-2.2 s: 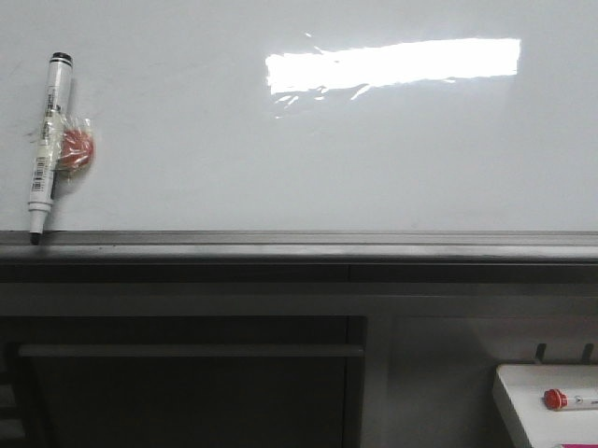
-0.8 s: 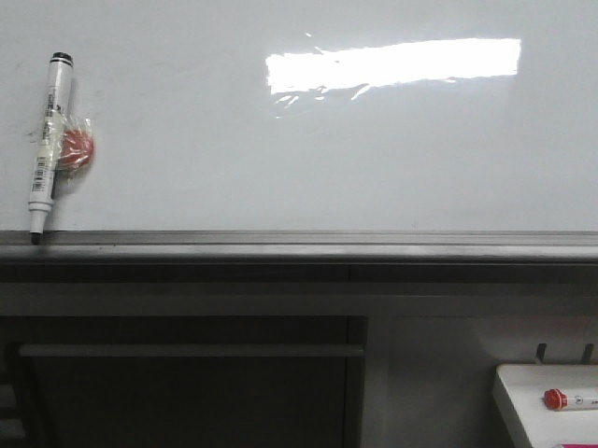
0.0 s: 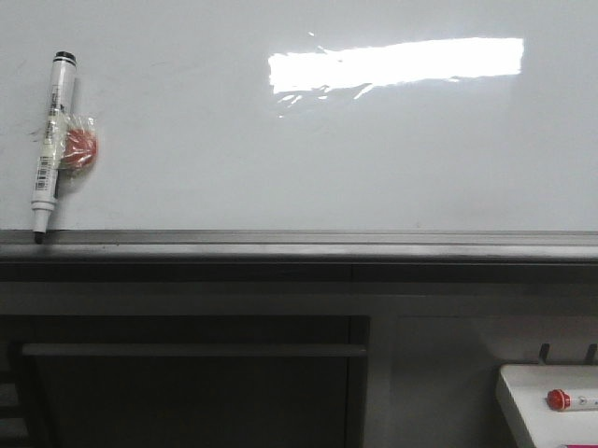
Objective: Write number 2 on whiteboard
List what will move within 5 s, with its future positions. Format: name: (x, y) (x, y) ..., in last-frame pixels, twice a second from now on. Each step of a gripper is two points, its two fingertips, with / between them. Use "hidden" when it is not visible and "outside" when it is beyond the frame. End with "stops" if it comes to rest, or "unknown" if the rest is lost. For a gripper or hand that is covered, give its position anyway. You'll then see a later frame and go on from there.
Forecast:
black-tipped marker with taped red magnet: (50, 147) (50, 147) (50, 147) (50, 147) (50, 147) (50, 147) (50, 147) (50, 147) (50, 147) (62, 145) (69, 86)
black gripper: outside outside outside outside outside outside outside outside (90, 162)/(21, 179) (89, 182)/(42, 185) (88, 128)/(55, 118)

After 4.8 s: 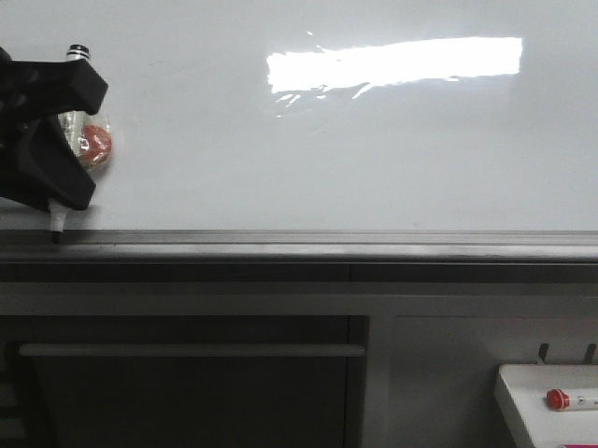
black-tipped marker with taped red magnet: (70, 143) (67, 0) (49, 0) (50, 0) (43, 9) (37, 0) hidden (284, 0) (186, 3) (193, 15) (221, 13)
black gripper: (89, 197)/(58, 189) (86, 24)/(50, 11) (62, 63)/(33, 52) (64, 62)/(34, 50) (53, 85)/(21, 73) (58, 63)/(14, 51) outside outside outside outside outside

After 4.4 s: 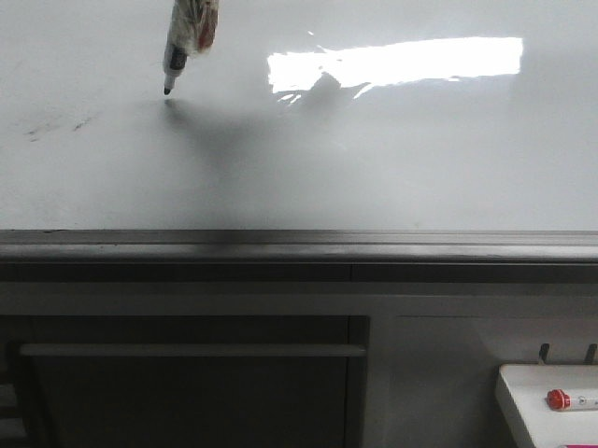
black-tipped marker with taped red magnet: (188, 15) (215, 14) (243, 12) (270, 11) (278, 34) (286, 57) (353, 52) hidden hidden hidden hidden
black gripper: outside outside outside outside outside (267, 41)/(304, 34) (335, 25)/(372, 19) outside outside outside outside

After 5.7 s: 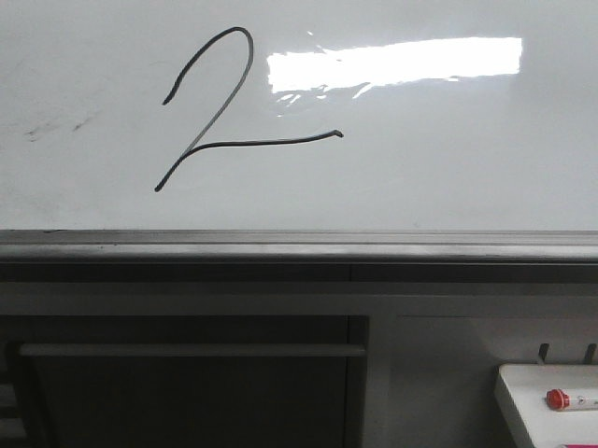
black-tipped marker with taped red magnet: hidden hidden hidden hidden hidden (106, 79) (104, 90) (103, 100) stops
black gripper: outside outside outside outside outside (123, 119)/(92, 120) (133, 117)/(84, 121) (143, 115)/(77, 122) outside outside outside

